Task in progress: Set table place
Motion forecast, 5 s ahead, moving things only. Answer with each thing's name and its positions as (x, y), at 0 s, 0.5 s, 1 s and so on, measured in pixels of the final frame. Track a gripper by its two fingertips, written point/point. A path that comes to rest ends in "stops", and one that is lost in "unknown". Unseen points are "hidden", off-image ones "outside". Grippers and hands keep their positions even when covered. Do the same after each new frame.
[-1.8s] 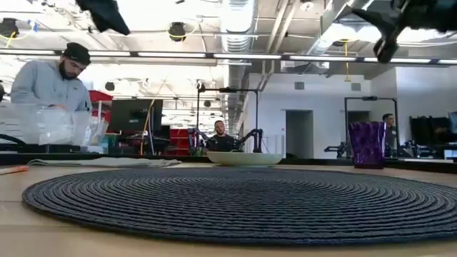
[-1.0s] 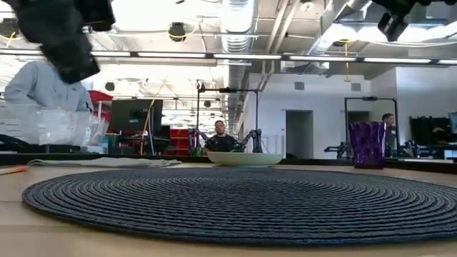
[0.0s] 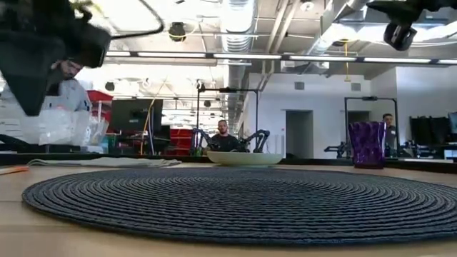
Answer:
knife with orange handle: (10, 171) (10, 171) (10, 171) (10, 171) (15, 171) (21, 172) (33, 173) (70, 174) (93, 174) stops
left gripper: (32, 115)/(54, 96) (35, 127)/(43, 115) (37, 140)/(31, 135) (40, 152)/(19, 154) (32, 161)/(14, 161) (24, 170)/(9, 168) (40, 171)/(28, 167) (153, 138)/(146, 135) (208, 126)/(201, 123) (177, 143)/(162, 140) (151, 161)/(131, 158)
right gripper: (366, 4)/(371, 2) (378, 5)/(382, 3) (390, 6)/(394, 4) (402, 7)/(406, 4) (401, 5)/(405, 3) (399, 3)/(404, 1) (398, 1)/(403, 0) outside outside outside outside

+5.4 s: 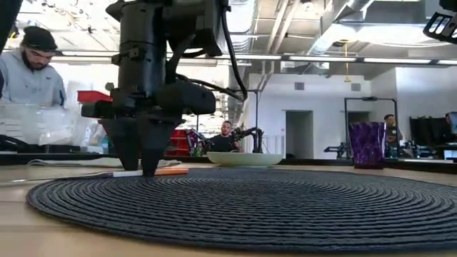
knife with orange handle: (93, 176) (82, 167) (169, 141) (196, 141) (192, 153) (189, 166) (197, 181) stops
round dark woven placemat: (253, 207) (268, 211) stops
left gripper: (149, 176)/(131, 171) (169, 157)/(159, 153) (224, 128)/(219, 126) (238, 128)/(233, 127) (234, 137)/(228, 137) (231, 145)/(224, 146) (235, 143)/(221, 146) (278, 119)/(263, 125) (319, 101)/(308, 106) (338, 110)/(332, 114) (323, 149)/(315, 152)

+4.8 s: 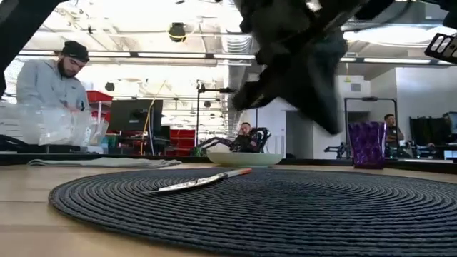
knife with orange handle: (200, 182) (200, 182) (182, 182) (179, 173) (183, 171) (186, 171) (186, 171) (186, 171) (186, 171) (186, 171) (199, 171)
round dark woven placemat: (268, 211) (268, 211) (239, 214) (213, 210) (208, 208) (208, 208) (208, 208) (208, 208) (209, 208) (210, 208) (220, 213)
left gripper: (339, 131)/(333, 134) (298, 176)/(288, 178) (178, 194)/(171, 196) (78, 163)/(71, 163) (44, 74)/(37, 73) (7, 4)/(2, 4) (23, 11)/(14, 9) (30, 12)/(21, 11) (35, 15)/(26, 14) (39, 19)/(31, 17) (20, 12)/(11, 11)
right gripper: outside outside outside (393, 21)/(398, 23) (336, 73)/(342, 74) (298, 137)/(303, 138) (318, 171)/(322, 171) (359, 144)/(364, 144) (336, 159)/(341, 159) (312, 173)/(319, 173) (327, 179)/(335, 179)

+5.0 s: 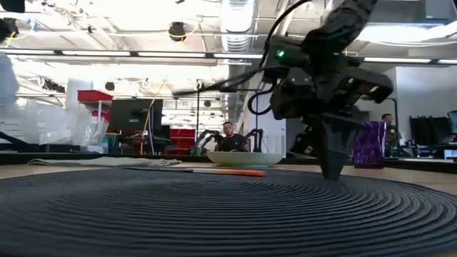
knife with orange handle: (199, 171) (203, 173) (203, 173) (219, 174) (226, 175) (228, 175) (230, 175) (231, 175) (229, 174) (238, 174) (240, 173)
round dark woven placemat: (220, 213) (213, 214) (213, 214) (216, 214) (219, 214) (220, 214) (221, 214) (220, 214) (194, 211) (180, 203) (177, 199)
left gripper: (20, 12)/(11, 11) outside outside outside outside outside (14, 206)/(6, 206) (15, 202)/(7, 202) (22, 190)/(12, 190) (57, 180)/(49, 180) (66, 178)/(59, 178)
right gripper: (327, 179)/(335, 179) (303, 165)/(309, 166) (248, 153)/(253, 153) (279, 169)/(285, 169) (296, 159)/(302, 159) (303, 133)/(308, 134) (309, 107)/(314, 108) (316, 103)/(321, 103) (321, 101)/(325, 102) (316, 107)/(322, 108) (304, 140)/(310, 141)

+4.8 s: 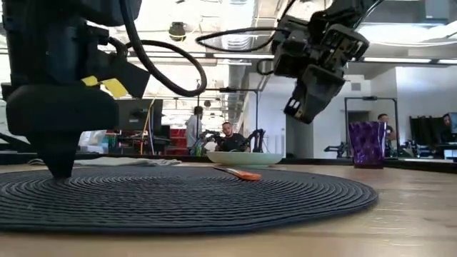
knife with orange handle: (239, 173) (240, 173) (251, 176) (267, 179) (275, 179) (276, 179) (276, 179) (276, 179) (281, 181) (285, 183) (288, 185)
round dark woven placemat: (176, 198) (178, 200) (189, 208) (210, 212) (218, 213) (218, 213) (218, 213) (218, 213) (221, 213) stops
left gripper: (66, 178)/(59, 178) (66, 178)/(59, 178) (69, 178)/(61, 178) (78, 179)/(70, 179) (83, 179)/(75, 179) (84, 179)/(76, 179) stops
right gripper: (303, 122)/(308, 123) (306, 167)/(312, 167) (326, 179)/(333, 179) (313, 131)/(319, 132) (279, 122)/(284, 123) (267, 149)/(271, 150) (265, 159)/(269, 160) (256, 155)/(261, 156) (260, 170)/(265, 171) (308, 135)/(315, 136) (356, 100)/(364, 101)

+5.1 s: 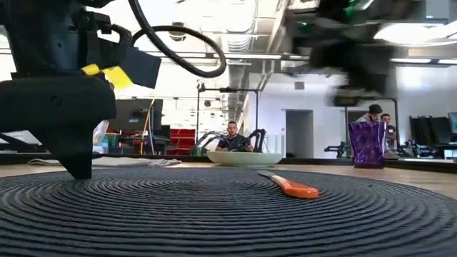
knife with orange handle: (289, 186) (294, 186) (295, 186) (301, 186) (301, 186) (301, 186) (301, 186) (301, 186) (301, 186) (301, 186) (295, 187)
metal spoon: hidden hidden hidden hidden hidden hidden hidden hidden (436, 172) (383, 155) (368, 166)
left gripper: (87, 179)/(79, 179) (88, 180)/(80, 180) (91, 180)/(83, 180) (95, 180)/(86, 180) (95, 180)/(86, 180) (131, 79)/(124, 79) (90, 62)/(82, 64) (89, 61)/(80, 63) (90, 61)/(82, 62) (93, 60)/(85, 62) (98, 58)/(91, 60)
right gripper: (366, 94)/(374, 94) outside outside outside outside outside outside outside outside (421, 130)/(433, 126) (400, 142)/(412, 138)

